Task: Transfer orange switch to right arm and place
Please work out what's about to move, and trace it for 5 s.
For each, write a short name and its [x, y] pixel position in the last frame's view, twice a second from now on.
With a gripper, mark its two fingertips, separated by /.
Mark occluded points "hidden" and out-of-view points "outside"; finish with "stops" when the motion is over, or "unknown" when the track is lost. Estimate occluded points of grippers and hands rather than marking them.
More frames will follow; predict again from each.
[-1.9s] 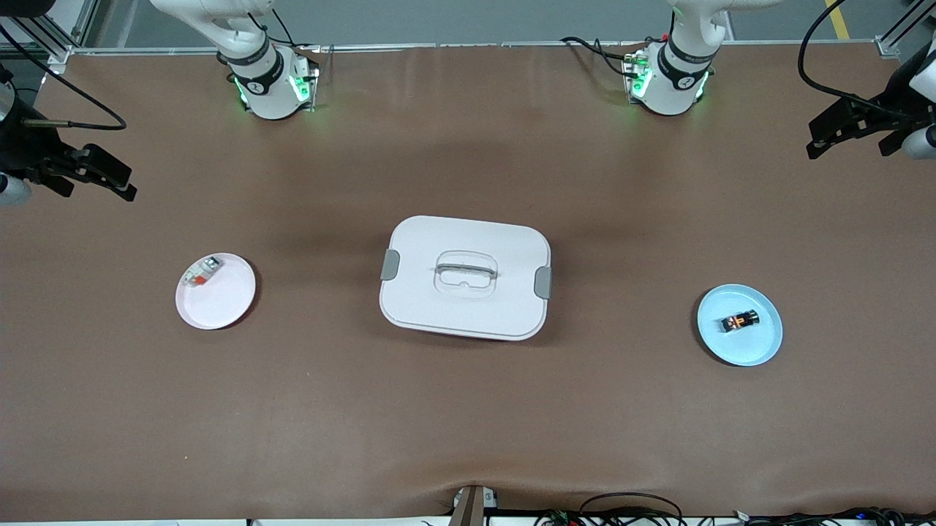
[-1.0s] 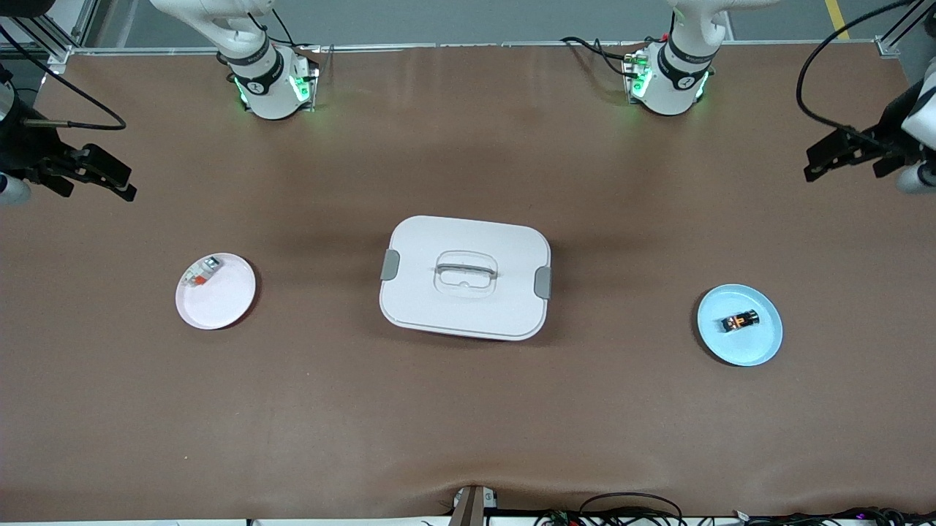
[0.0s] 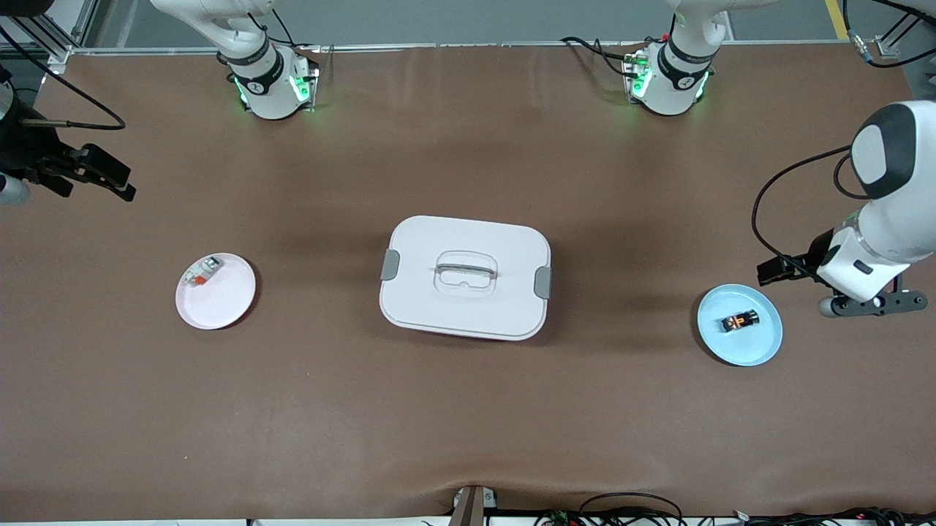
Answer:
robot's left gripper: [763, 282]/[813, 278] [758, 303]/[807, 299] [752, 311]/[800, 308] [750, 312]/[797, 309] [746, 312]/[794, 310] [743, 313]/[790, 311] [736, 320]/[781, 318] [732, 323]/[777, 322] [729, 324]/[771, 322] [738, 322]/[778, 317] [728, 325]/[766, 319]

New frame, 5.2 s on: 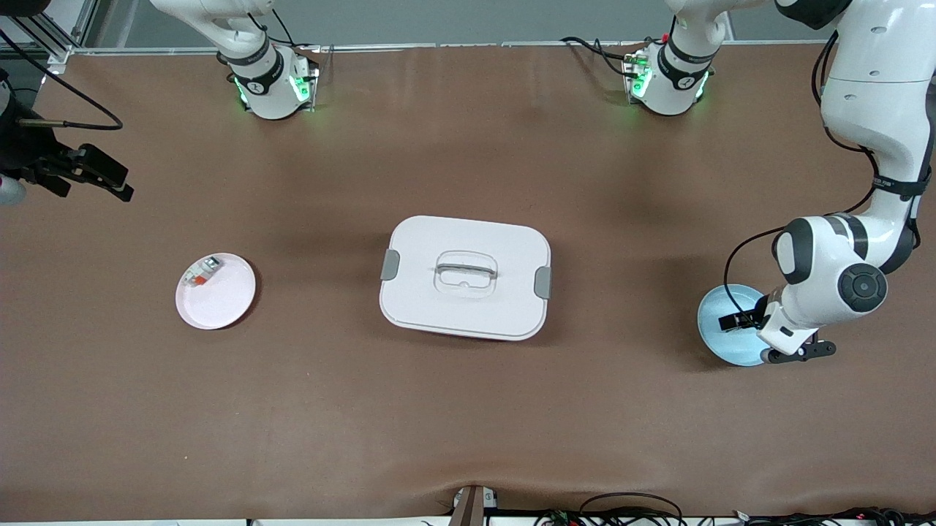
orange and black switch: [740, 320] [740, 320] [740, 319] [740, 319] [717, 309] [674, 306] [636, 302] [589, 297] [539, 288] [493, 261] [456, 235]
robot's left gripper: [726, 326]/[764, 319] [721, 327]/[758, 320] [725, 326]/[753, 321] [732, 326]/[764, 322] [715, 315]/[749, 311] [665, 314]/[699, 308] [629, 312]/[661, 303] [578, 307]/[608, 295] [536, 297]/[565, 282] [477, 268]/[502, 246] [442, 243]/[461, 214]
robot's right gripper: [70, 192]/[128, 196] [69, 192]/[128, 196] [70, 192]/[128, 196] [71, 197]/[129, 201] [79, 224]/[136, 228] [78, 233]/[136, 237] [115, 240]/[173, 239] [195, 228]/[243, 220] [278, 229]/[317, 220] [339, 216]/[371, 213] [359, 214]/[386, 212]

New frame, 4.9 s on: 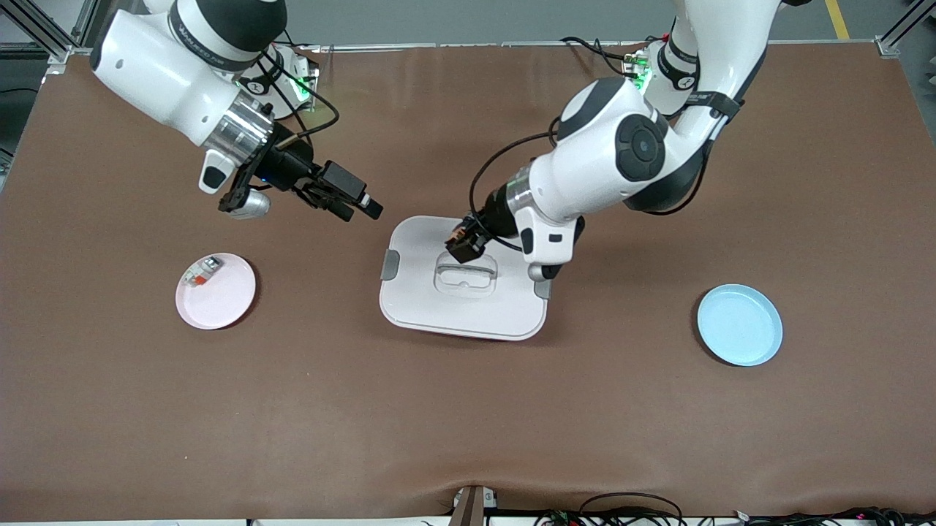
orange and black switch: [461, 238] [437, 224] [431, 216] [431, 215] [430, 214] [430, 213] [429, 212] [429, 212] [424, 217] [378, 223] [296, 240]
robot's left gripper: [449, 248]/[470, 221] [427, 231]/[445, 202] [423, 230]/[440, 199] [422, 230]/[439, 199] [422, 230]/[439, 199] [422, 230]/[439, 199] [420, 229]/[438, 198] [420, 229]/[438, 198] [420, 233]/[440, 197] [457, 255]/[479, 215] [553, 297]/[586, 264]
robot's right gripper: [352, 217]/[380, 215] [369, 209]/[396, 208] [402, 203]/[433, 198] [411, 208]/[442, 205] [425, 212]/[457, 210] [423, 215]/[454, 214] [436, 218]/[453, 217] [438, 218]/[453, 217] [435, 217]/[450, 216] [393, 218]/[409, 218] [295, 236]/[314, 228]

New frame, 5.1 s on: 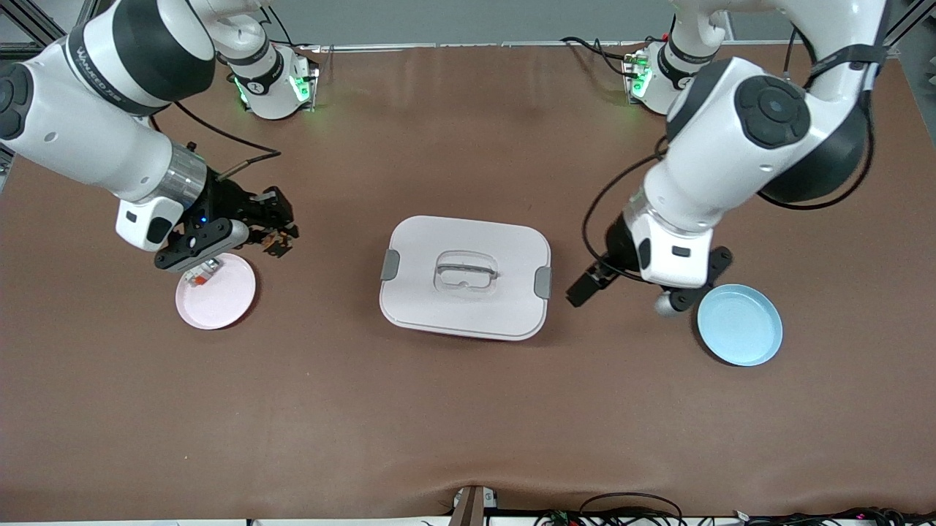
orange and black switch: [276, 244] [215, 269] [182, 295] [190, 295] [204, 289] [211, 288] [218, 287] stops
robot's left gripper: [574, 301]/[610, 270] [699, 279]/[750, 257] [762, 245]/[822, 229] [783, 225]/[847, 216] [824, 195]/[894, 193] [802, 188]/[869, 189] [793, 183]/[860, 184] stops
robot's right gripper: [276, 243]/[296, 233] [204, 278]/[221, 261] [169, 313]/[183, 294] [173, 310]/[182, 292] [194, 300]/[202, 283] [198, 296]/[205, 280] [209, 295]/[215, 279] [215, 294]/[221, 278] stops

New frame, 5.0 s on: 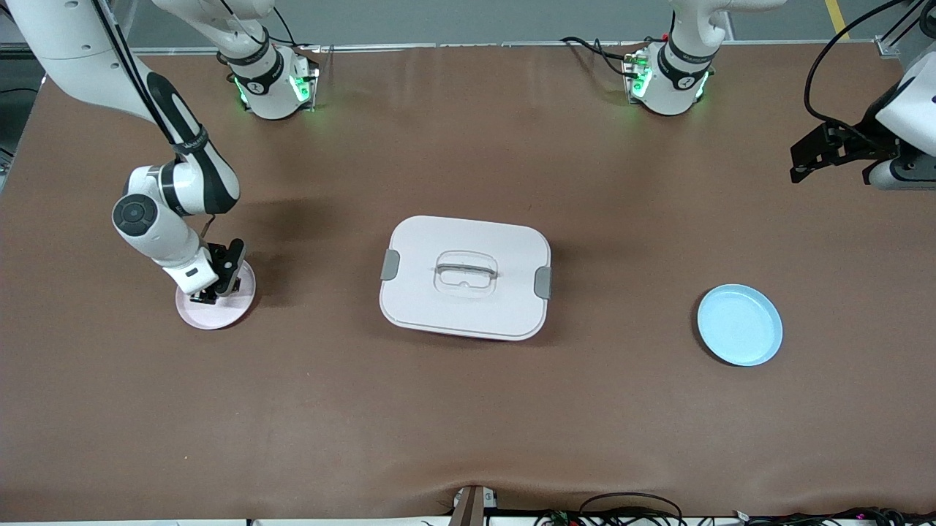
robot's left gripper: [794, 178]/[861, 179] [796, 180]/[862, 181] [806, 182]/[872, 182] stops
robot's right gripper: [219, 295]/[225, 280] [214, 303]/[225, 276] [193, 305]/[212, 271] [170, 301]/[209, 279] [163, 298]/[207, 294] [143, 299]/[190, 300] [81, 274]/[137, 277] [39, 233]/[101, 237] [37, 232]/[100, 236] [57, 234]/[115, 236] [71, 234]/[128, 235]

